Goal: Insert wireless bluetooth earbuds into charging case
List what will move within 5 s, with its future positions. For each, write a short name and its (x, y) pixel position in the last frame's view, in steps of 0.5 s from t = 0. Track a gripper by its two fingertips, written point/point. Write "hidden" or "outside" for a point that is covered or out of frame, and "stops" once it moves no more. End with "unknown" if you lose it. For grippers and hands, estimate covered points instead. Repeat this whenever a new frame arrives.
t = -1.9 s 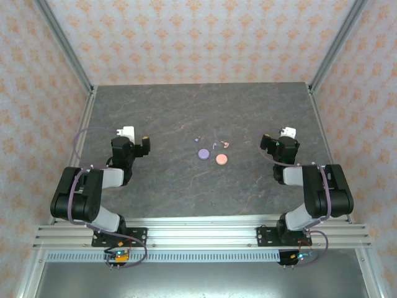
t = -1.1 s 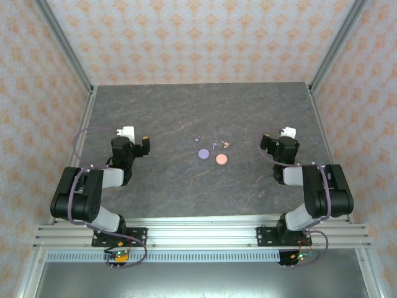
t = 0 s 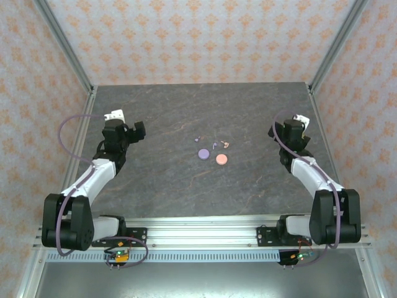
left gripper: (141, 124)/(141, 128) (174, 139)/(174, 144) (193, 142)/(193, 150) (197, 143)/(197, 152) (198, 145)/(197, 155) (199, 148)/(197, 158) (199, 147)/(198, 157) (199, 146)/(198, 156) (198, 146)/(197, 156) (193, 151)/(193, 160) (193, 153)/(193, 161)
right gripper: (273, 126)/(272, 130) (240, 141)/(239, 145) (216, 148)/(215, 156) (208, 149)/(207, 158) (207, 148)/(206, 157) (206, 147)/(205, 156) stops

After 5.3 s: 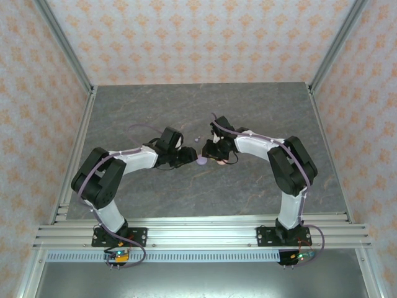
purple round charging case: (202, 160) (201, 159) (201, 158) (201, 157) (201, 153) (198, 138) (202, 136) (205, 135) stops
left gripper: (196, 153)/(197, 161) (198, 154)/(198, 161) (200, 153)/(198, 161) (201, 152)/(199, 159) (201, 149)/(200, 154) (199, 136)/(198, 140) (203, 135)/(202, 137) (205, 135)/(204, 137) stops
right gripper: (204, 148)/(202, 156) (203, 148)/(202, 156) (204, 148)/(203, 155) (205, 147)/(204, 155) (207, 145)/(206, 151) (212, 132)/(212, 135) (208, 132)/(209, 134) stops

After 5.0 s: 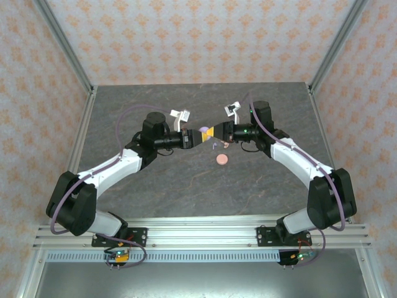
purple round charging case: (205, 133) (206, 140) (212, 164) (218, 168) (218, 168) (219, 168) (220, 168) (220, 168) (219, 168) (218, 167) (216, 162)
left gripper: (207, 137)/(205, 135) (207, 137)/(206, 136) (205, 140)/(204, 142) (201, 153)/(201, 157) (209, 162)/(208, 167) (214, 165)/(212, 170) (215, 161)/(214, 167) (216, 161)/(215, 167) (218, 162)/(216, 169) (219, 162)/(217, 169) (217, 159)/(215, 164)
right gripper: (206, 132)/(207, 135) (207, 133)/(208, 136) (212, 139)/(214, 142) (220, 158)/(220, 164) (225, 167)/(225, 172) (226, 166)/(226, 172) (226, 161)/(226, 168) (222, 160)/(223, 166) (222, 160)/(223, 167) (222, 160)/(223, 167) (222, 156)/(223, 163)

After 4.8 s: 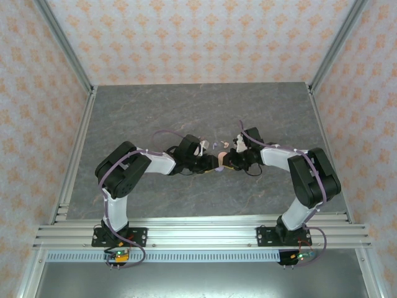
purple round charging case: (218, 166) (212, 156) (205, 146) (201, 140) (202, 138) (202, 137) (202, 137) (202, 137) (203, 138) (203, 140) (204, 143)
left gripper: (220, 162)/(218, 168) (213, 154)/(212, 158) (207, 145)/(205, 148) (204, 140)/(202, 141) (204, 139)/(202, 138) (204, 139)/(202, 137) (204, 140)/(202, 137) (204, 141)/(202, 138) (205, 142)/(202, 138) (206, 144)/(202, 140) (206, 147)/(202, 141)
right gripper: (223, 160)/(223, 166) (221, 151)/(222, 157) (219, 143)/(220, 147) (216, 138)/(217, 141) (210, 138)/(211, 141) (205, 138)/(206, 140) (204, 138)/(206, 140) (204, 138)/(206, 141) (205, 139)/(207, 142) (206, 141)/(208, 144) (207, 143)/(209, 146)

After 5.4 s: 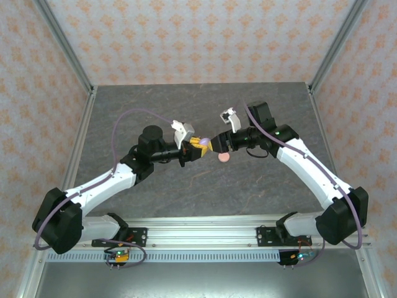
purple round charging case: (204, 145) (206, 145) (203, 144) (198, 147) (193, 150) (192, 151) stops
left gripper: (207, 149)/(202, 142) (208, 151)/(203, 143) (205, 150)/(200, 143) (200, 153)/(195, 147) (195, 156)/(190, 150) (194, 157)/(189, 150) stops
right gripper: (208, 145)/(210, 148) (209, 138)/(211, 143) (215, 132)/(216, 138) (213, 137)/(217, 141) (211, 142)/(218, 143) (210, 143)/(217, 144) (210, 143)/(217, 145) (210, 144)/(217, 145) (211, 145)/(216, 145) stops

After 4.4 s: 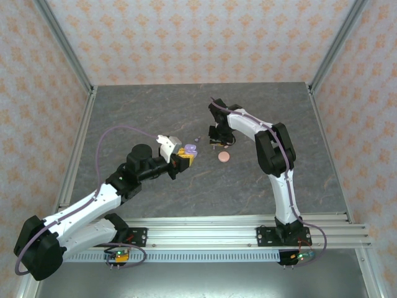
purple round charging case: (190, 152) (190, 152) (190, 156) (193, 154) (197, 151) (202, 145) (205, 138) (209, 130) (211, 126) stops
purple earbud: (215, 146) (215, 147) (218, 141) (217, 133) (216, 126) (215, 122) (214, 122) stops
left gripper: (194, 158)/(188, 151) (193, 158)/(187, 152) (194, 160)/(189, 155) (197, 158)/(192, 153) (200, 155)/(195, 150) (205, 150)/(200, 146) (209, 142)/(204, 138) (212, 135)/(207, 131) (214, 130)/(209, 126) stops
right gripper: (213, 145)/(216, 145) (213, 145)/(216, 145) (216, 139)/(219, 140) (215, 132)/(218, 133) (215, 124)/(217, 125) (214, 119)/(216, 122) (213, 119)/(214, 121) (211, 118)/(213, 121) stops

